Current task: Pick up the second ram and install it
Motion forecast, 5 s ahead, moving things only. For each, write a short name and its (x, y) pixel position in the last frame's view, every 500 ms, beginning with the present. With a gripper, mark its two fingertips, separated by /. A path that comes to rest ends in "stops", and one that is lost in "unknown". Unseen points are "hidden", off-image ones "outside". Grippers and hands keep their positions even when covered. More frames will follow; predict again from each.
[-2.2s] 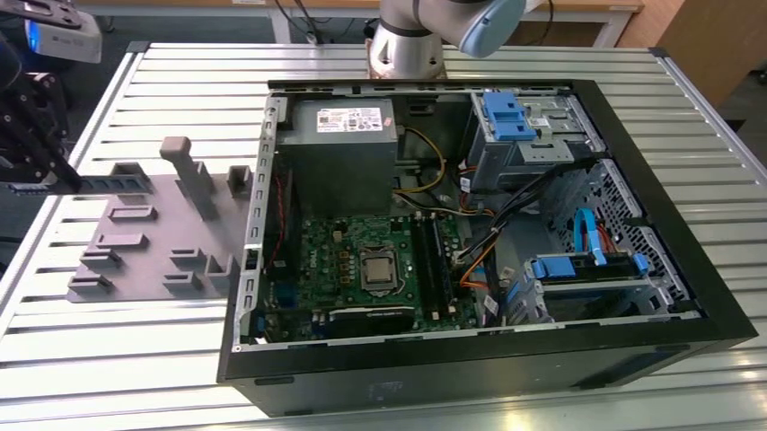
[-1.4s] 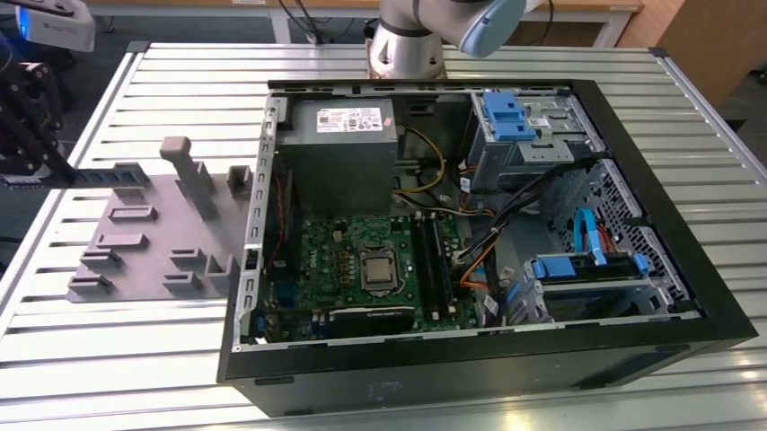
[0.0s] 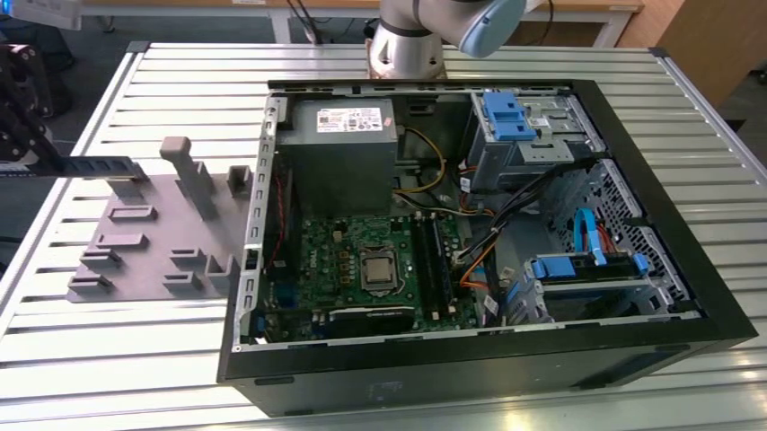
blue RAM stick: (61, 166) (56, 161) (51, 155) (46, 149) (41, 144) (42, 143) (44, 143) (45, 142) (46, 141) (51, 141) (56, 141)
gripper: (60, 174)/(58, 177) (56, 169)/(54, 173) (51, 164)/(49, 168) (46, 159)/(43, 162) (40, 153)/(38, 156) (38, 150)/(36, 154) (38, 150)/(36, 153) (41, 150)/(39, 153) (46, 150)/(43, 153) (50, 150)/(48, 153) (55, 150)/(53, 153)

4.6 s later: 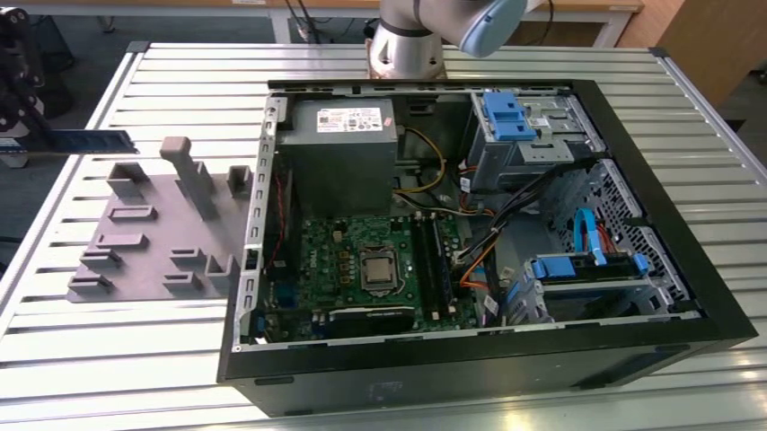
blue RAM stick: (52, 141) (57, 141) (62, 141) (68, 141) (74, 141) (79, 141) (84, 141) (90, 141) (95, 141) (100, 141) (106, 141)
gripper: (51, 150)/(49, 153) (56, 150)/(54, 153) (62, 150)/(60, 153) (67, 150)/(65, 153) (72, 150)/(70, 153) (77, 149)/(75, 153) (83, 149)/(81, 153) (89, 149)/(87, 153) (94, 149)/(92, 153) (100, 149)/(98, 152) (105, 149)/(103, 152)

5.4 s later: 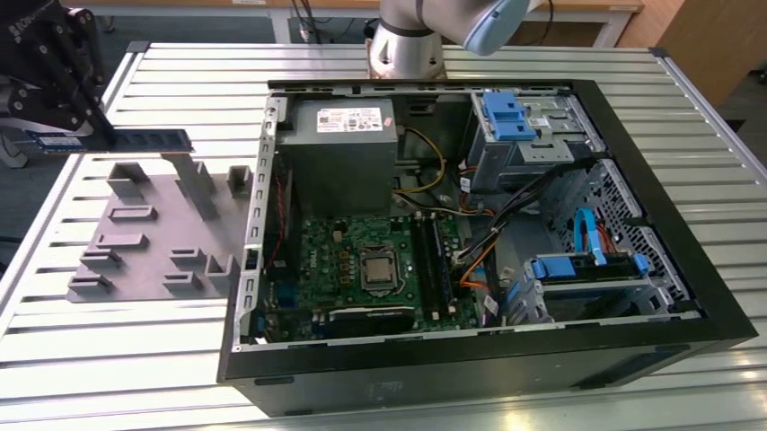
blue RAM stick: (110, 141) (115, 141) (120, 141) (126, 141) (131, 140) (135, 140) (139, 140) (144, 140) (147, 140) stops
gripper: (109, 149)/(107, 152) (114, 149)/(112, 152) (119, 149)/(117, 152) (124, 149)/(122, 152) (128, 149)/(126, 152) (132, 149)/(130, 152) (136, 148)/(134, 152) (140, 148)/(138, 152) (143, 148)/(142, 152) stops

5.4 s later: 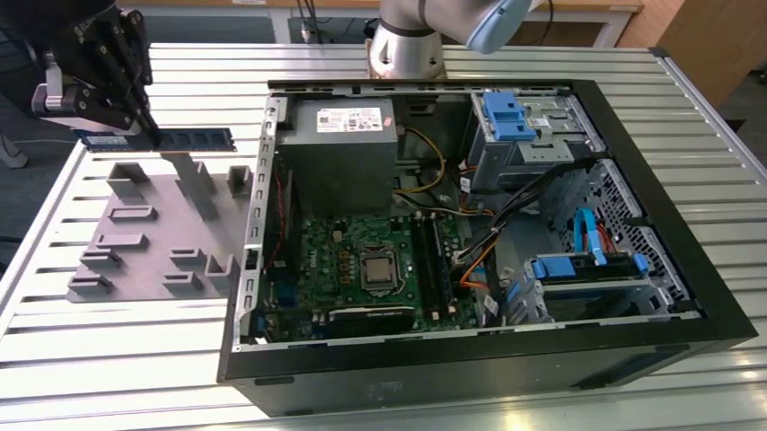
blue RAM stick: (156, 140) (159, 140) (163, 140) (169, 139) (175, 139) (180, 139) (186, 139) (192, 139) (198, 139) (204, 139) (211, 139)
gripper: (152, 148)/(150, 152) (155, 148)/(154, 151) (159, 148)/(157, 151) (165, 148)/(163, 151) (171, 148)/(169, 151) (176, 148)/(175, 151) (181, 148)/(180, 151) (187, 148)/(186, 151) (192, 148)/(191, 151) (199, 147)/(198, 151) (206, 147)/(205, 151)

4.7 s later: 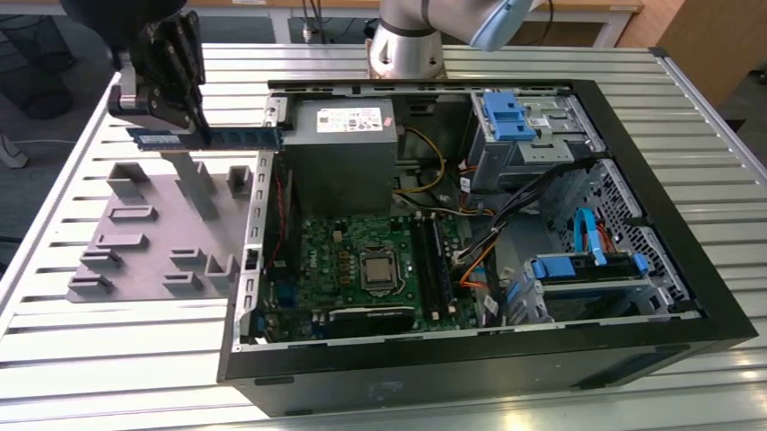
blue RAM stick: (206, 139) (214, 139) (224, 138) (234, 138) (244, 138) (252, 138) (262, 138) (271, 137) (279, 137) (288, 136) (297, 136)
gripper: (202, 147)/(200, 151) (209, 147)/(208, 151) (217, 147)/(216, 150) (226, 147)/(225, 150) (236, 147)/(235, 150) (246, 147)/(245, 150) (255, 147)/(254, 150) (264, 146)/(263, 150) (271, 146)/(270, 149) (277, 146)/(277, 149) (290, 146)/(290, 149)

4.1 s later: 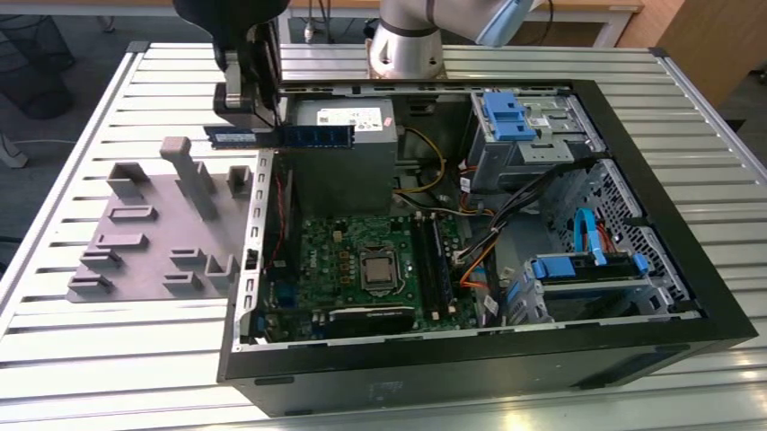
blue RAM stick: (280, 136) (290, 136) (299, 136) (308, 136) (315, 136) (322, 136) (330, 136) (337, 136) (344, 136) (351, 135) (358, 135)
gripper: (272, 146)/(271, 149) (278, 146)/(278, 149) (292, 146)/(291, 149) (299, 146)/(298, 149) (306, 146)/(306, 149) (313, 145)/(313, 149) (321, 145)/(320, 148) (328, 145)/(328, 148) (335, 145)/(335, 148) (342, 145)/(342, 148) (349, 145)/(349, 148)

